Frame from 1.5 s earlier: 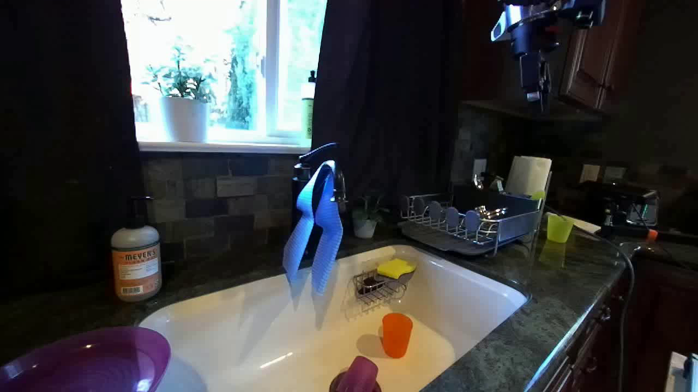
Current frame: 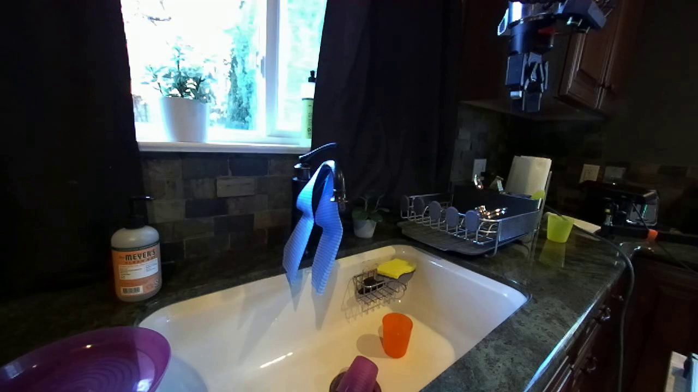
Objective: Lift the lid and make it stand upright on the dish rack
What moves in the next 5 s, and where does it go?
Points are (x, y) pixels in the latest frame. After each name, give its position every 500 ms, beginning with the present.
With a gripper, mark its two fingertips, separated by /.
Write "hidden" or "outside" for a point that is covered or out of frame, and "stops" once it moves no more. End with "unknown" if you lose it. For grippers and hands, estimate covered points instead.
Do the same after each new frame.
robot gripper: (517, 106)/(532, 111) (515, 119)/(540, 126) (514, 133)/(548, 142) (513, 147)/(555, 157) (516, 160)/(557, 170) (516, 174)/(557, 184) (489, 184)/(526, 197) (486, 188)/(523, 202) (488, 192)/(525, 205) (488, 195)/(525, 209) (485, 198)/(520, 211)

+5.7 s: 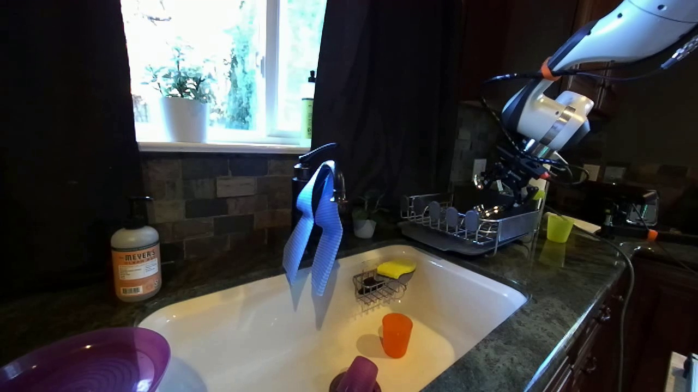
glass pot lid with metal rim: (487, 216) (481, 209) (476, 205) (474, 205) (473, 203) (475, 195) (485, 184) (496, 179) (503, 177) stops
robot gripper: (480, 195)/(513, 209) (476, 187)/(500, 200) (476, 189)/(489, 197) (478, 191)/(484, 195) (476, 189)/(482, 193) (479, 182)/(485, 185) (490, 169)/(496, 172) (501, 162)/(506, 165) (508, 159)/(513, 162) stops

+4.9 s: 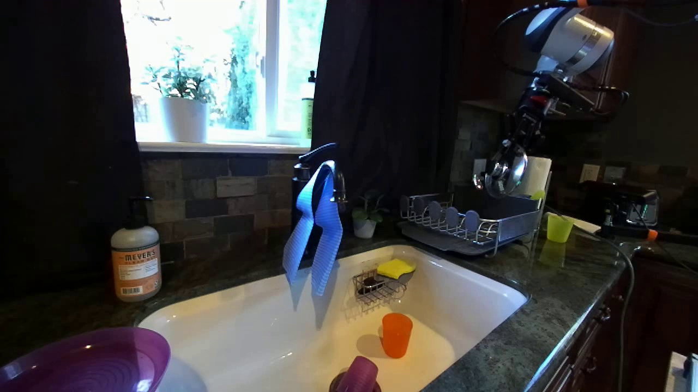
glass pot lid with metal rim: (506, 173) (495, 168) (485, 171) (474, 177) (464, 183) (462, 189) (461, 192) (456, 191) (454, 194) stops
robot gripper: (509, 155)/(515, 158) (500, 148)/(506, 152) (491, 152)/(496, 155) (482, 158)/(486, 161) (472, 163)/(477, 167) (470, 168)/(474, 171) (467, 171)/(471, 174) (459, 170)/(463, 173) (456, 173)/(461, 177) (452, 174)/(459, 178) (446, 173)/(465, 179)

